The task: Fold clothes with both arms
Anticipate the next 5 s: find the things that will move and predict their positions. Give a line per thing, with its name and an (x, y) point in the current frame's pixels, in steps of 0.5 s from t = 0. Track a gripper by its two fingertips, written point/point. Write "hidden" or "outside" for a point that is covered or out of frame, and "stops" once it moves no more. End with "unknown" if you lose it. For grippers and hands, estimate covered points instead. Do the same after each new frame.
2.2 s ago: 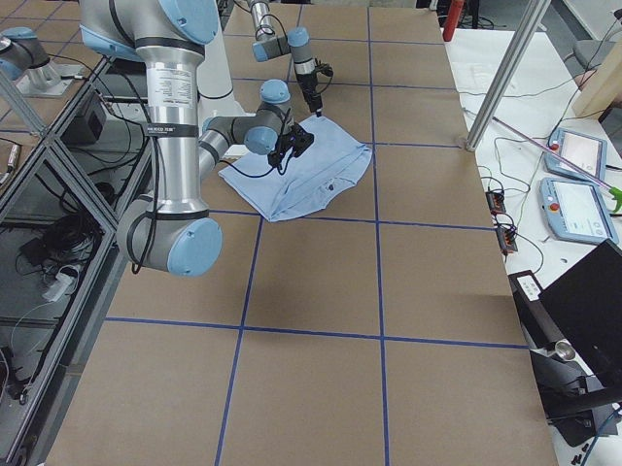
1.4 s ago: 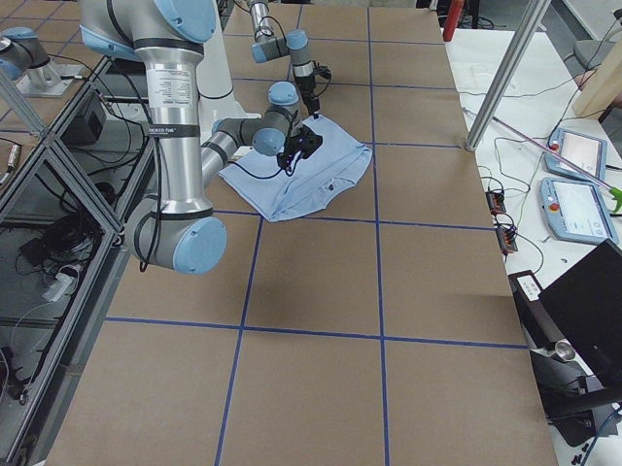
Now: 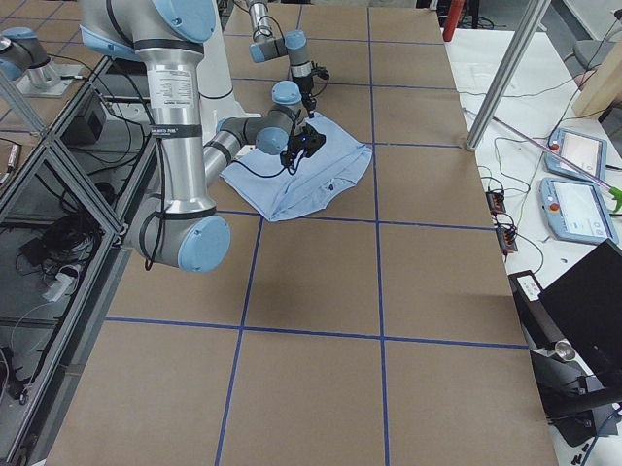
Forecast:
light blue shirt: (297, 167) (309, 159) (328, 153) (345, 149) stops
robot's left gripper: (312, 119)/(312, 119) (333, 112)/(333, 112) (376, 107)/(376, 108) (398, 117)/(398, 117) (392, 110)/(397, 112) (381, 99)/(385, 100) stops
robot's right gripper: (310, 153)/(293, 169) (310, 154)/(294, 170) (315, 152)/(299, 169) (319, 146)/(304, 164) (319, 141)/(305, 158) (308, 141)/(301, 158) (305, 143)/(300, 159) (306, 147)/(303, 157) (306, 149)/(303, 157) (302, 154)/(302, 154) (300, 160)/(300, 160)

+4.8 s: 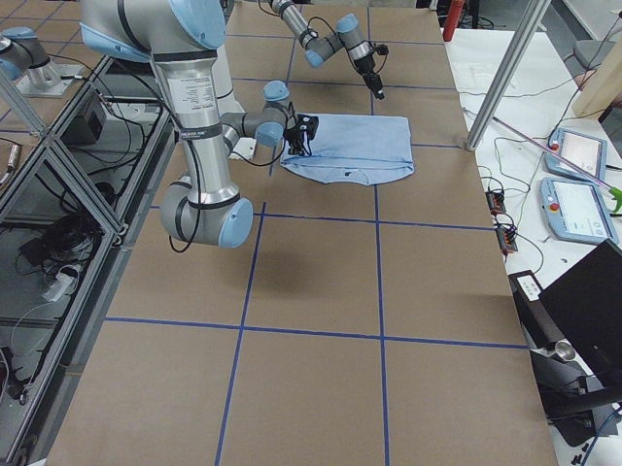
robot's left gripper: (378, 99)/(382, 100) (378, 99)/(382, 100) (378, 99)/(382, 100) (378, 98)/(382, 99) (371, 94)/(375, 94) (367, 92)/(372, 93) (367, 93)/(371, 93) (367, 93)/(371, 93) (366, 93)/(370, 94) (333, 101)/(338, 102) (294, 108)/(299, 110)
robot's right gripper: (302, 157)/(302, 157) (299, 162)/(299, 162) (301, 155)/(296, 166) (302, 155)/(294, 167) (298, 155)/(289, 167) (297, 157)/(288, 169) (297, 159)/(288, 171) (297, 160)/(289, 170) (293, 163)/(293, 163) (293, 158)/(293, 158) (293, 157)/(293, 158)

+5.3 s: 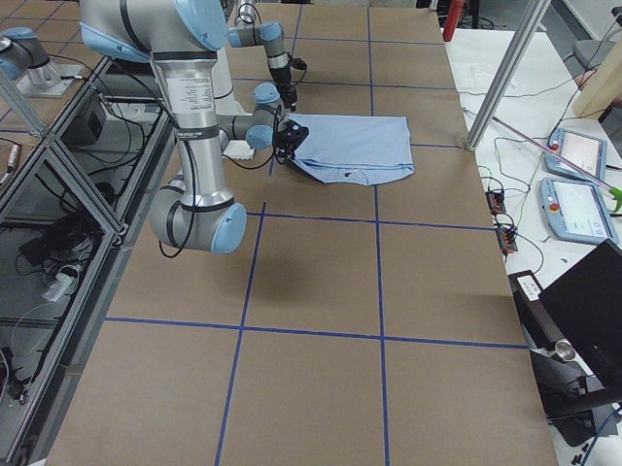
robot's left gripper: (288, 110)/(294, 113) (286, 113)/(291, 116) (284, 115)/(289, 117) (287, 116)/(288, 116) (285, 106)/(286, 106) (275, 87)/(275, 87) (300, 74)/(300, 74) (333, 82)/(333, 82) (358, 91)/(358, 91) (374, 100)/(374, 100) (387, 95)/(394, 98)
robot's right gripper: (293, 158)/(293, 159) (293, 158)/(293, 159) (293, 158)/(293, 159) (293, 158)/(293, 158) (291, 153)/(290, 154) (276, 136)/(275, 137) (302, 129)/(301, 130) (343, 133)/(342, 133) (357, 141)/(356, 141) (369, 150)/(368, 150) (402, 154)/(395, 166)

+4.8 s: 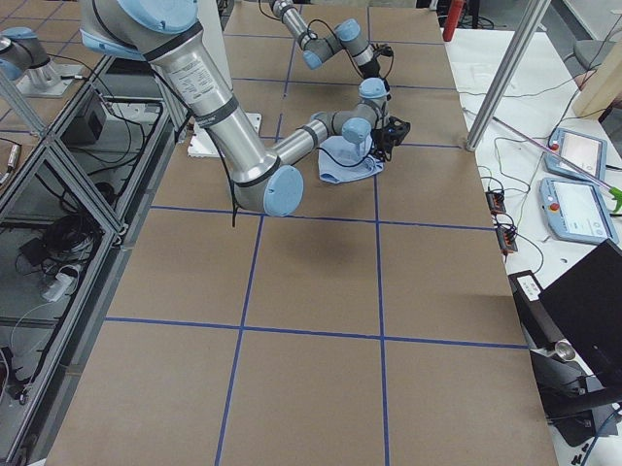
robot's left gripper: (384, 100)/(387, 101) (385, 92)/(392, 97) (380, 86)/(387, 89) stops
robot's right gripper: (385, 154)/(382, 159) (405, 148)/(396, 166) (370, 143)/(367, 149) (355, 144)/(355, 144) (365, 153)/(365, 153) (401, 158)/(401, 158) (396, 147)/(396, 147) (361, 143)/(361, 143) (353, 145)/(353, 145) (374, 150)/(374, 150) (400, 152)/(400, 152)

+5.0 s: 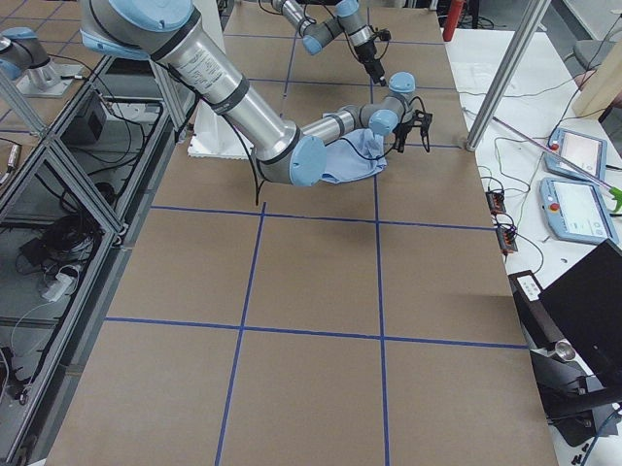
robot's left gripper: (377, 85)/(383, 88) (363, 103)/(367, 106) (359, 123)/(359, 123) (361, 135)/(361, 135) (386, 129)/(386, 129) (406, 112)/(406, 112) (395, 89)/(395, 89) (373, 51)/(373, 51) (350, 14)/(350, 14) outside/(337, 3) outside
robot's right gripper: (401, 152)/(401, 152) (406, 161)/(406, 161) (396, 176)/(396, 176) (390, 180)/(390, 180) (389, 181)/(389, 181) (387, 183)/(387, 183) (388, 201)/(388, 201) (389, 240)/(389, 240) (358, 272)/(358, 272) (334, 265)/(333, 281) (330, 256)/(328, 287)

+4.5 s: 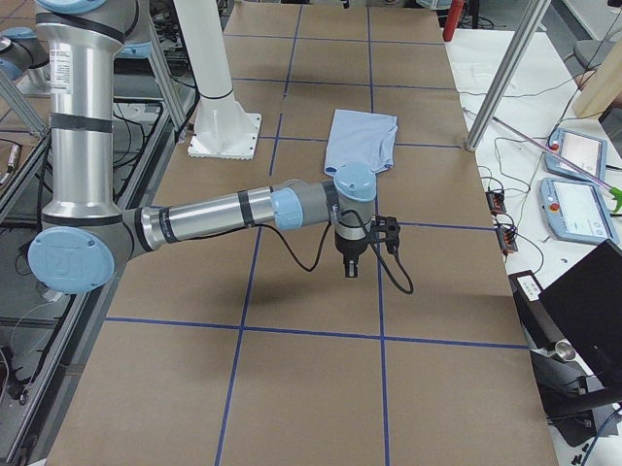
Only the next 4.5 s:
robot's left gripper: outside/(337, 3) outside stops
robot's right gripper: (334, 265)/(334, 281) (330, 256)/(328, 287) (332, 259)/(329, 289) (331, 262)/(328, 293) (331, 264)/(328, 294) (333, 262)/(330, 293) (330, 268)/(326, 299) (326, 275)/(323, 306) stops

